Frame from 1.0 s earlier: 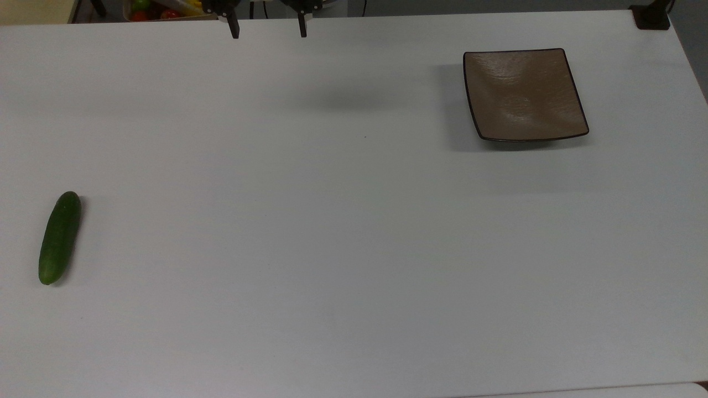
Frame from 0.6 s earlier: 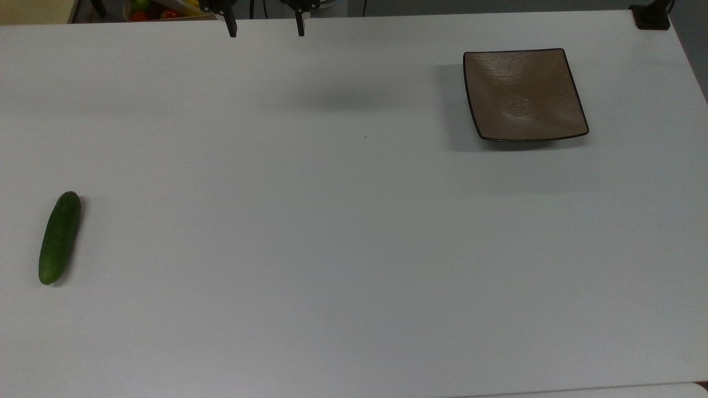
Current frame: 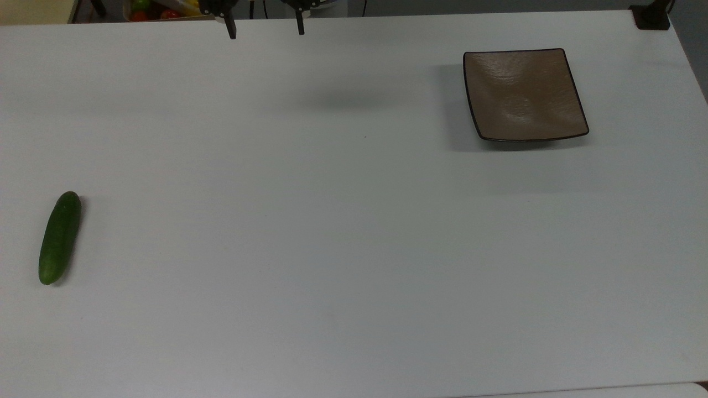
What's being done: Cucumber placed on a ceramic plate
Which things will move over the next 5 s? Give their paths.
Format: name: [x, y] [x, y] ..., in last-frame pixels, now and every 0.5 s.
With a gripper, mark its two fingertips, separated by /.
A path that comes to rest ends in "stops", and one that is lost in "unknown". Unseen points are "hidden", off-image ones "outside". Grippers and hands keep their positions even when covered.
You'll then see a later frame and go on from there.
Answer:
green cucumber: [60, 238] [60, 238] [60, 238] [60, 238] [60, 238] [60, 238] [60, 238] [59, 238] [52, 236] [53, 214] [120, 137]
gripper: [236, 35]/[298, 32] [194, 38]/[255, 25] [162, 68]/[223, 58] [98, 107]/[160, 105] [47, 156]/[109, 162] [26, 209]/[83, 219] [32, 231]/[84, 242] [44, 239]/[80, 247] [50, 242]/[73, 247] [32, 228]/[57, 233] [106, 141]/[136, 142]

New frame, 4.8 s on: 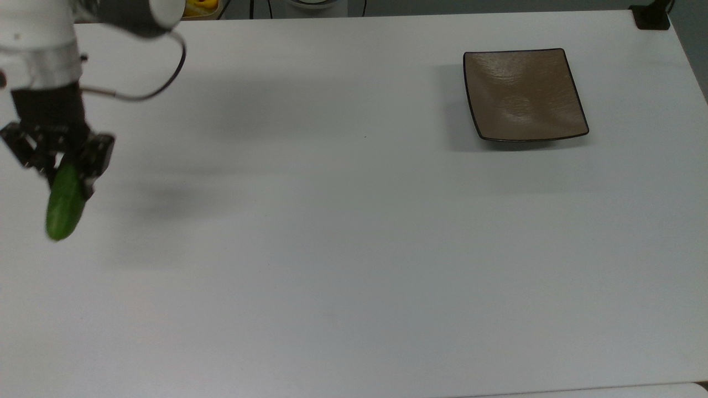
green cucumber: [69, 186] [191, 79] [349, 44] [468, 28] [514, 47] [516, 76] [513, 86] stops
gripper: [61, 190]/[89, 194] [184, 81]/[213, 78] [349, 39]/[376, 33] [465, 18]/[490, 12] [503, 51]/[526, 49] [506, 79]/[526, 76] [500, 87]/[528, 84] [492, 84]/[536, 80] [458, 45]/[510, 47] [391, 7]/[448, 19] [312, 9]/[372, 16]

